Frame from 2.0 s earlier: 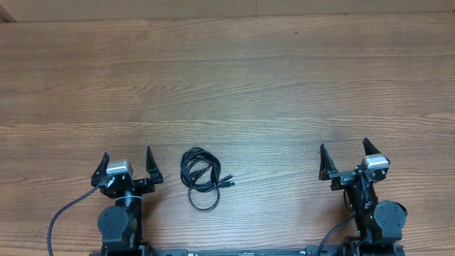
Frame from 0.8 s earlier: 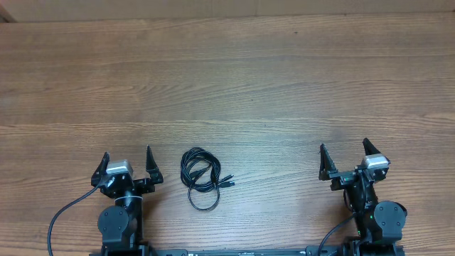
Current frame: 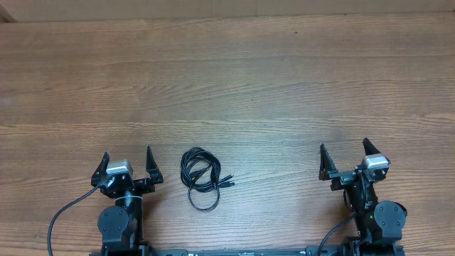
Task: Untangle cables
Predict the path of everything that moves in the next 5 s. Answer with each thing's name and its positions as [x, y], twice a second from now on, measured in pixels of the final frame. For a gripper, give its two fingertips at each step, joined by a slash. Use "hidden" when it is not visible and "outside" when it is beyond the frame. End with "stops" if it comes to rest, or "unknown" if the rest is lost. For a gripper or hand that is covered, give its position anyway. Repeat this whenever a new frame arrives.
robot's left gripper: [110, 154]/[148, 148] [113, 155]/[151, 150] [113, 158]/[153, 156] [121, 145]/[160, 145] [133, 149]/[169, 148] [138, 153]/[173, 150] [144, 165]/[177, 158] [162, 164]/[185, 161] [177, 170]/[190, 170] [183, 167]/[186, 167] [184, 161]/[191, 161]

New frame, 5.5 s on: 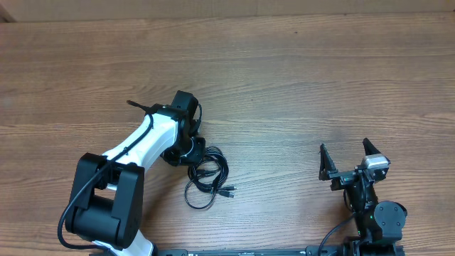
coiled black cable bundle: [208, 175] [216, 163] [228, 140] [240, 117] [253, 120] [266, 126] [276, 131] [283, 134] [290, 137] [297, 136] [303, 132]
robot's left gripper: [194, 164]/[194, 164] [209, 142]/[209, 142] [214, 109]/[214, 109] [225, 107]/[225, 107] [244, 105]/[244, 105] [257, 107]/[257, 107] [266, 121]/[266, 121] [280, 129]/[280, 130] [289, 128]/[289, 128] [292, 119]/[292, 119] [299, 123]/[299, 124]
robot's right gripper: [325, 146]/[364, 140] [325, 146]/[364, 140] [325, 146]/[364, 140] [332, 145]/[368, 140] [318, 143]/[349, 136] [311, 146]/[336, 134] [316, 137]/[338, 125] [316, 133]/[329, 126] [320, 131]/[322, 130] [305, 143]/[328, 126] [313, 133]/[316, 131]

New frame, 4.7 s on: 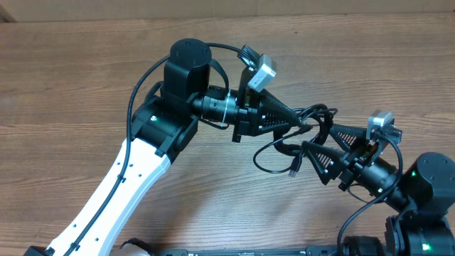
coiled black cable bundle: [301, 135] [304, 129] [303, 129] [301, 131] [297, 125] [291, 117] [299, 132] [293, 130] [290, 126] [297, 132] [308, 142]
robot's left gripper: [297, 121]/[297, 121] [289, 105]/[294, 133] [268, 115]/[280, 138] [288, 119]/[291, 124] [288, 122]/[289, 123] [279, 111]/[280, 111] [288, 132]/[288, 133] [265, 109]/[265, 110] [275, 118]/[275, 119] [274, 110]/[274, 110] [295, 128]/[295, 129]
robot's right gripper: [305, 143]/[326, 127] [317, 129]/[317, 129] [318, 125]/[318, 125] [313, 130]/[313, 130] [318, 131]/[318, 130] [329, 121]/[343, 123] [319, 123]/[335, 119] [313, 128]/[327, 121] [310, 131]/[323, 123] [307, 135]/[319, 125] [308, 134]/[319, 124]

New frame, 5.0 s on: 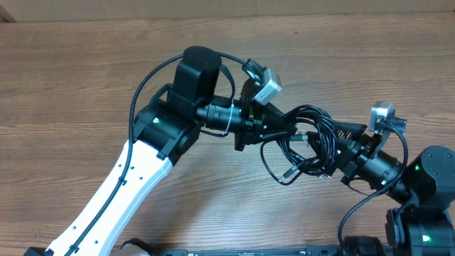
coiled black cable bundle: [308, 142] [306, 138] [286, 124] [296, 128] [304, 133] [304, 129] [303, 126] [301, 123] [292, 115] [277, 92] [274, 82]
robot's left gripper: [295, 128]/[295, 129] [291, 125]/[291, 125] [266, 113]/[267, 113] [288, 119]/[289, 119] [299, 123]/[300, 123] [296, 124]/[297, 124] [300, 127]/[300, 127] [306, 124]/[307, 125] [301, 105]/[301, 105] [276, 72]/[276, 72] [271, 66]/[271, 66]
robot's right gripper: [308, 134]/[319, 124] [321, 125]/[327, 124] [320, 124]/[338, 122] [313, 127]/[319, 128] [315, 120]/[318, 125] [311, 117]/[312, 120] [312, 116]/[312, 116] [317, 114]/[317, 114] [316, 114]/[316, 114] [315, 121]/[315, 121] [306, 117]/[312, 118]

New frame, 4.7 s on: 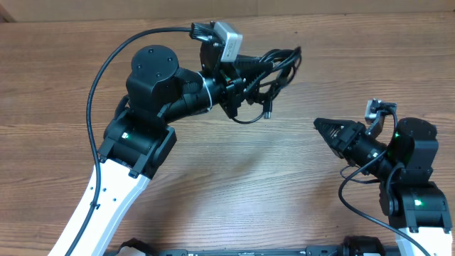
coiled black cable bundle: [270, 80] [276, 83] [284, 102] [290, 111] [288, 103] [274, 89] [278, 97] [282, 90] [291, 93] [304, 112] [303, 115]
robot's left gripper: [270, 65]/[270, 65] [271, 64]/[271, 64] [280, 82]/[280, 82] [297, 101]/[297, 101] [299, 97]/[299, 97] [279, 85]/[279, 85] [272, 104]/[272, 104] [280, 107]/[280, 108] [287, 114]/[287, 114] [306, 147]/[306, 147] [319, 148]/[319, 149]
robot's right gripper: [317, 123]/[317, 123] [301, 122]/[306, 115] [302, 119]/[308, 109] [299, 106]/[304, 103] [296, 107]/[302, 104] [297, 114]/[302, 104] [303, 108]/[302, 105] [303, 105]/[301, 107] [298, 107]/[297, 109] [299, 105]/[298, 107] [299, 106]/[301, 110]

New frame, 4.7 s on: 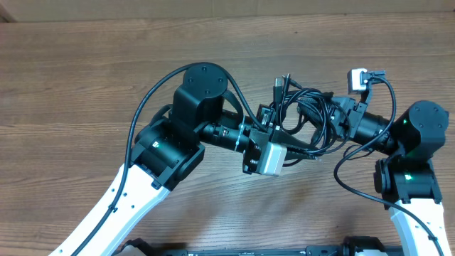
coiled black cable bundle: [310, 119] [298, 112] [285, 105] [275, 101] [256, 90] [251, 89] [266, 97] [281, 102] [290, 103] [295, 101] [296, 101]
robot's left gripper: [316, 156]/[316, 156] [310, 139]/[310, 139] [281, 123]/[281, 123] [273, 101]/[273, 101] [249, 69]/[250, 69] [237, 59]/[237, 59] [257, 61]/[257, 61] [284, 75]/[285, 74] [253, 66]/[271, 50] [260, 89]/[276, 102] [266, 116]/[268, 122]
robot's right gripper: [300, 102]/[299, 105] [300, 107]/[301, 111] [299, 107]/[301, 110] [300, 100]/[302, 97] [299, 110]/[300, 97] [299, 112]/[299, 99] [299, 106]/[299, 100] [293, 103]/[293, 100] [296, 100]/[296, 100] [297, 103]/[297, 103] [301, 100]/[301, 100]

